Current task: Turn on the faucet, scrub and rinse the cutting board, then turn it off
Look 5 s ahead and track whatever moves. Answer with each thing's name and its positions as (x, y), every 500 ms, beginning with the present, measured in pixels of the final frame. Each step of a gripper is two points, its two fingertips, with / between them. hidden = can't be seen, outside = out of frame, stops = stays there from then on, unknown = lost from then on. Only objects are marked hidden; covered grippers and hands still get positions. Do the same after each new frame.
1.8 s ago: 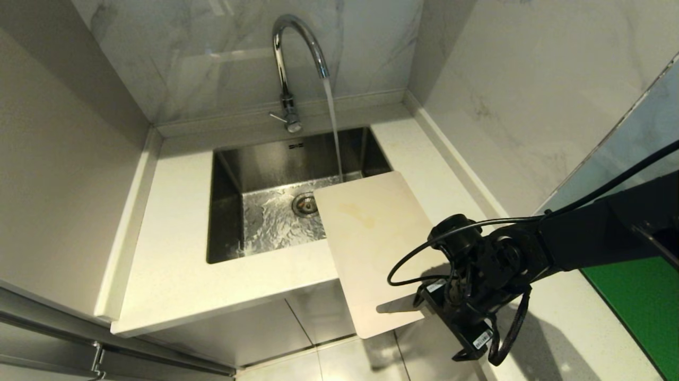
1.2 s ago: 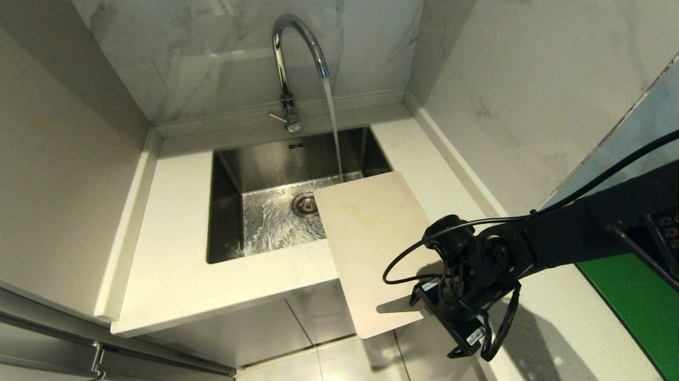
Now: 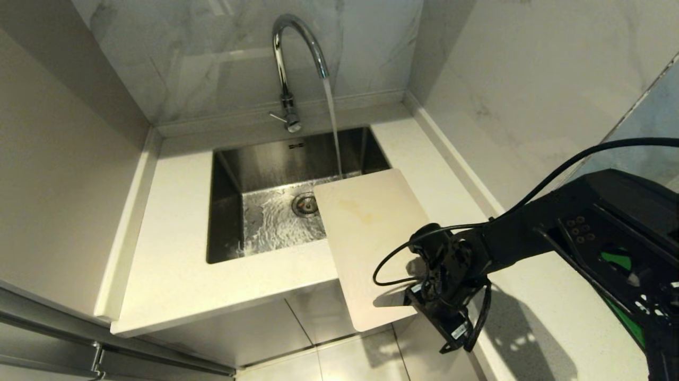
beige cutting board: (379, 244) (379, 250) (379, 256) (380, 260) (389, 261) (403, 260) (425, 249) (440, 205) (453, 159) (468, 185) (468, 160)
robot's right gripper: (408, 306)/(445, 349) (420, 315)/(445, 342) (427, 319)/(435, 327) (432, 312)/(441, 321) (449, 295)/(458, 304) (465, 275)/(475, 284) (479, 241)/(488, 247) (494, 179)/(502, 183) (512, 131)/(520, 137) (520, 157)/(528, 160) (514, 121)/(523, 122)

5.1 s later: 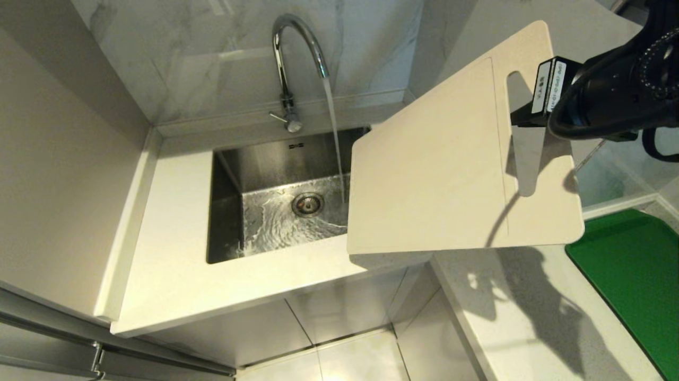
beige cutting board: (468, 157) (470, 152) (473, 147) (481, 146) (485, 146) (472, 152) (458, 158) (417, 171) (379, 183) stops
robot's right gripper: (513, 119)/(522, 121) (513, 113)/(522, 115) (520, 105)/(530, 107) (526, 97)/(535, 99) (527, 97)/(536, 99) (523, 101)/(532, 103) (516, 106)/(525, 108) (462, 129)/(469, 132) (400, 159)/(405, 161) (389, 170)/(394, 172) (414, 145)/(421, 148)

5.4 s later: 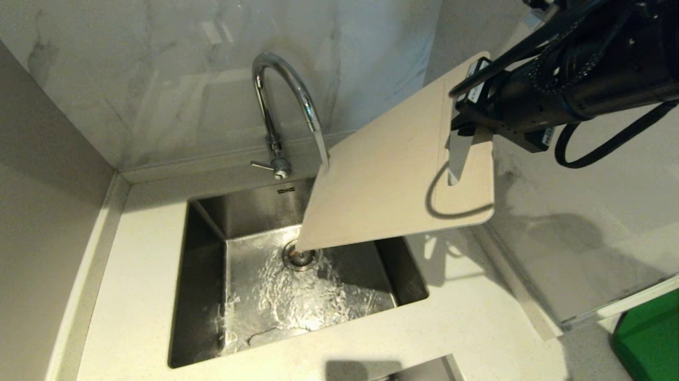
beige cutting board: (403, 167) (459, 158) (491, 162) (513, 174) (525, 178) (510, 185) stops
yellow and green sponge: hidden hidden hidden hidden hidden (107, 102) (261, 59) (349, 110) (392, 171) (418, 217) (391, 268)
robot's left gripper: outside outside outside outside outside (125, 98)/(125, 98) (291, 95)/(291, 93) (372, 163)/(372, 162) (412, 222)/(413, 222) (431, 264)/(433, 264) (403, 316)/(404, 316)
robot's right gripper: (453, 126)/(460, 130) (508, 107)/(516, 111) (548, 103)/(558, 109) (586, 111)/(596, 117) (593, 110)/(603, 115) (566, 109)/(576, 114) stops

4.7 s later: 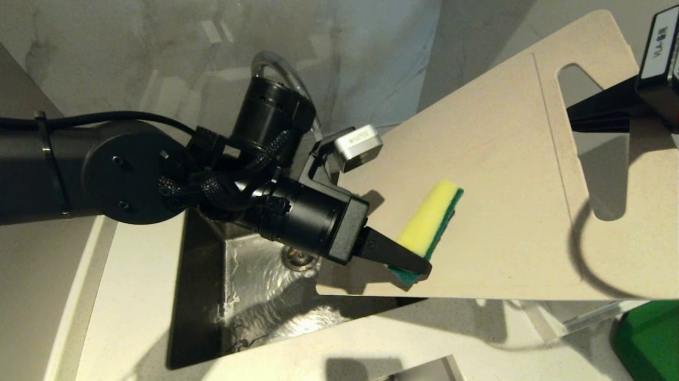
beige cutting board: (505, 182) (506, 181) (507, 181) (510, 183) (511, 185) (509, 186) (502, 192) (496, 208) (472, 215) (399, 198) (382, 193)
yellow and green sponge: (426, 233) (374, 285) (321, 290) (354, 206) (398, 172) (390, 205) (329, 198) (273, 176) (214, 140) (145, 68) (133, 62)
robot's left gripper: (429, 277)/(431, 277) (379, 323)/(380, 323) (319, 330)/(320, 331) (345, 213)/(346, 213) (423, 216)/(425, 216) (395, 250)/(396, 250) (338, 244)/(338, 244) (288, 235)/(289, 235) (233, 174)/(233, 173) (180, 124)/(179, 123) (164, 113)/(163, 112)
robot's right gripper: (568, 113)/(578, 119) (568, 113)/(578, 118) (569, 112)/(578, 118) (575, 112)/(584, 118) (576, 114)/(585, 120) (572, 114)/(581, 120) (566, 116)/(575, 122) (567, 127)/(576, 132) (516, 156)/(525, 160) (444, 154)/(451, 157) (414, 152)/(420, 154)

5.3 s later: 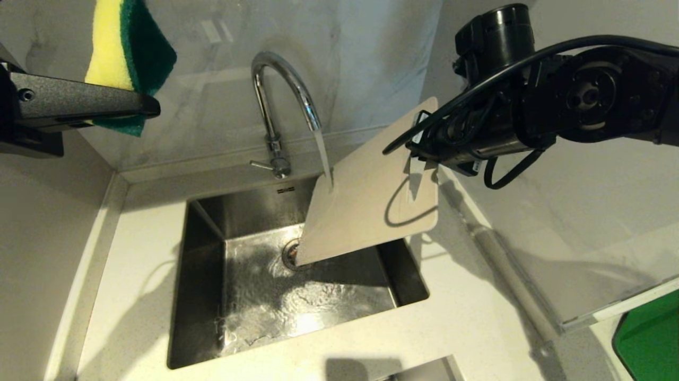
beige cutting board: (375, 192) (407, 186) (502, 204) (537, 233) (533, 243) (509, 239) (523, 188) (518, 199) (531, 250) (535, 328) (515, 347)
yellow and green sponge: (127, 59) (134, 66) (145, 80) (146, 76) (139, 73) (121, 91) (117, 116) (124, 124) (127, 129) (126, 133) (123, 148)
robot's left gripper: (164, 115)/(163, 114) (169, 122)/(168, 120) (177, 134)/(177, 133) (183, 132)/(182, 130) (173, 128)/(172, 126) (154, 144)/(153, 143) (149, 174)/(148, 173) (154, 177)/(153, 176) (158, 182)/(157, 181) (156, 184)/(154, 184) (152, 199)/(150, 198)
robot's right gripper: (414, 153)/(420, 156) (452, 136)/(458, 140) (550, 142)/(559, 147) (599, 177)/(610, 181) (588, 196)/(599, 198) (568, 216)/(579, 217) (590, 150)/(600, 154) (584, 154)/(593, 160) (596, 204)/(606, 210) (619, 293)/(630, 297) (613, 342)/(626, 343)

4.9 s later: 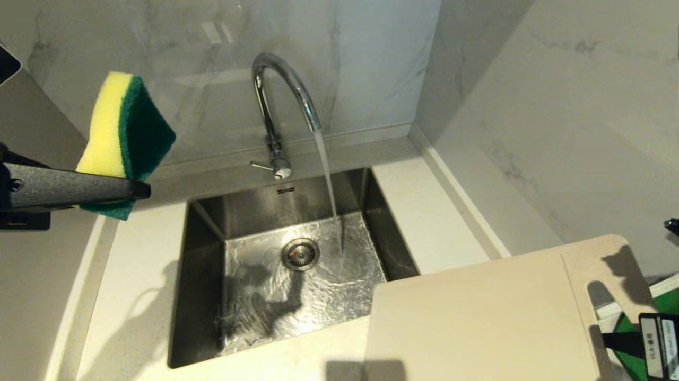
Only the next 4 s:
beige cutting board: (520, 348) (480, 340) (442, 345) (415, 340) (405, 333) (396, 327) (387, 320) (380, 317) (373, 314)
yellow and green sponge: (123, 145) (121, 164) (123, 177) (119, 183) (113, 203) (107, 224) (101, 242) (94, 239) (88, 237)
robot's left gripper: (153, 197)/(151, 196) (149, 216)/(148, 216) (149, 227)/(148, 227) (145, 232)/(143, 232) (139, 250)/(138, 250) (130, 279)/(128, 280) (121, 296)/(119, 297) (113, 304)/(111, 305) (111, 292)/(110, 293)
robot's right gripper: (618, 343)/(631, 344) (570, 316)/(582, 317) (538, 329)/(550, 329) (503, 316)/(515, 316) (480, 312)/(490, 313) (464, 299)/(473, 299) (455, 298)/(476, 299) (447, 286)/(487, 289) (454, 275)/(500, 281)

